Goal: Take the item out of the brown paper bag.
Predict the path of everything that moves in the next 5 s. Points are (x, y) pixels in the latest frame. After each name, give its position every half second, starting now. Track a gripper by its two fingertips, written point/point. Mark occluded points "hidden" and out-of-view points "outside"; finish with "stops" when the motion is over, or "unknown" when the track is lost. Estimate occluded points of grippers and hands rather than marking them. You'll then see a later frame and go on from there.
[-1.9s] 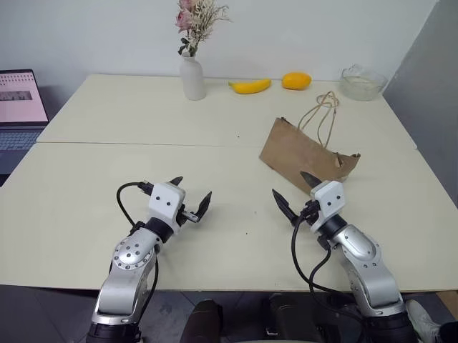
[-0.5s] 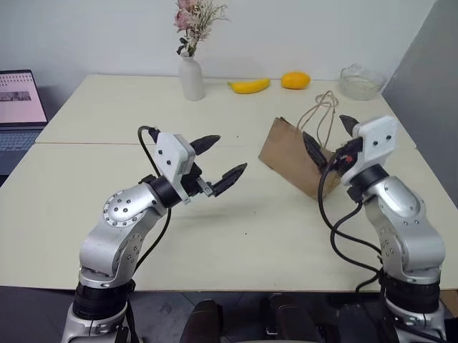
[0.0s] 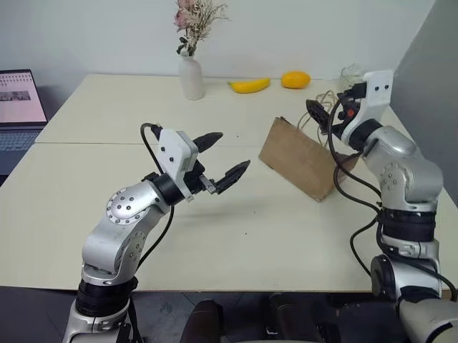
brown paper bag: (308, 156) (308, 156) (306, 149) (261, 142) (220, 159) (214, 163) (221, 148) (223, 154) (223, 159) stops
left gripper: (223, 134)/(250, 160) (227, 138)/(254, 166) (223, 146)/(250, 173) (204, 166)/(232, 187) (188, 178)/(219, 196) (190, 174)/(221, 193) (193, 171)/(225, 191) (197, 170)/(228, 190) (200, 172)/(231, 194) (191, 193)/(216, 219) (185, 211)/(207, 240)
right gripper: (306, 100)/(338, 94) (311, 99)/(322, 95) (301, 88)/(304, 84) (244, 81)/(246, 77) (199, 105)/(200, 102) (192, 112)/(193, 109) (191, 98)/(192, 96) (203, 108)/(202, 94) (232, 122)/(234, 92) (250, 193)/(254, 159) (234, 226)/(242, 199)

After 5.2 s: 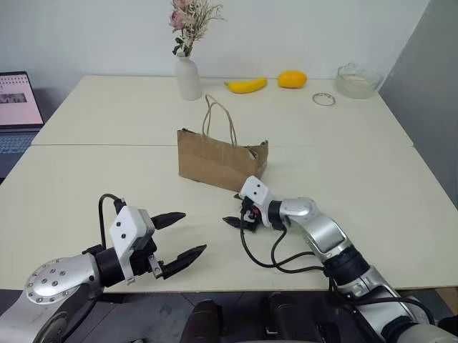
brown paper bag: (223, 159) (222, 154) (222, 154) (223, 155) (226, 165) (231, 194) (232, 198) (232, 198) (234, 198) (234, 197) (234, 189)
left gripper: (187, 214)/(208, 244) (191, 214)/(212, 244) (175, 156)/(194, 174) (178, 112)/(180, 115) (203, 145)/(205, 148) (207, 193)/(209, 196) (212, 205)/(211, 223) (222, 220)/(218, 246) (244, 225)/(240, 249) (250, 213)/(251, 216) (249, 182)/(250, 184)
right gripper: (222, 219)/(234, 196) (230, 198)/(247, 179) (244, 204)/(259, 180) (260, 191)/(281, 168) (270, 201)/(290, 176) (288, 210)/(305, 183) (286, 228)/(300, 198) (280, 247)/(290, 214) (279, 254)/(289, 222) (274, 278)/(280, 242) (249, 273)/(253, 245)

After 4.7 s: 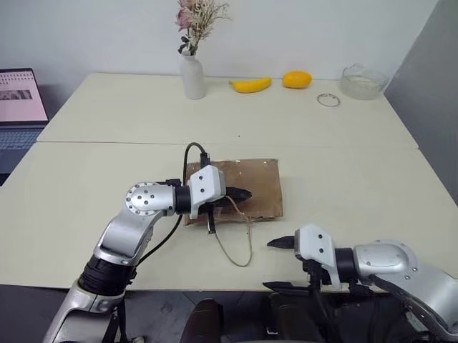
brown paper bag: (234, 192) (235, 186) (235, 177) (233, 170) (232, 171) (233, 176) (231, 177) (228, 180) (227, 180) (226, 177) (224, 175)
red ketchup bottle: hidden hidden hidden (233, 175) (233, 175) (233, 176) (230, 178) (228, 181) (226, 183) (225, 181) (242, 181)
left gripper: (251, 193)/(252, 196) (248, 174)/(248, 177) (245, 140)/(246, 143) (234, 86)/(236, 89) (238, 71)/(239, 74) (254, 87)/(256, 90) (258, 92)/(260, 96) (253, 88)/(254, 92) (249, 86)/(250, 89) (244, 85)/(245, 89) (240, 85)/(241, 89)
right gripper: (262, 284)/(267, 244) (241, 265)/(243, 245) (239, 249)/(239, 242) (247, 240)/(247, 237) (256, 244)/(256, 232) (264, 254)/(265, 227) (256, 242)/(257, 209) (229, 216)/(230, 184) (214, 199)/(214, 169) (218, 196)/(217, 168) (239, 196)/(239, 168)

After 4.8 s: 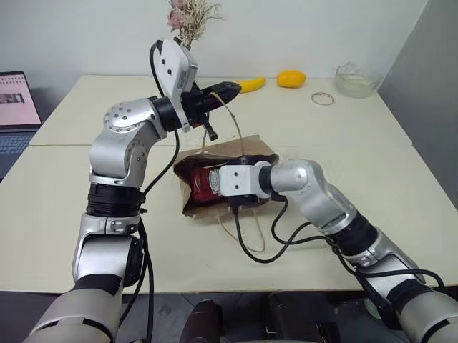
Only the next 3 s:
brown paper bag: (225, 176) (224, 175) (224, 174) (223, 172) (221, 164) (218, 154) (218, 153)
red ketchup bottle: (226, 182) (266, 180) (305, 179) (336, 178) stops
left gripper: (240, 85)/(242, 89) (239, 86)/(241, 90) (238, 87)/(240, 91) (236, 89)/(238, 93) (225, 88)/(232, 101) (200, 81)/(218, 110) (177, 79)/(198, 110)
right gripper: (224, 197)/(222, 169) (263, 195)/(264, 167) (301, 193)/(305, 166) (323, 190)/(332, 161) (286, 178)/(305, 144) (268, 168)/(291, 138) (268, 169)/(291, 139)

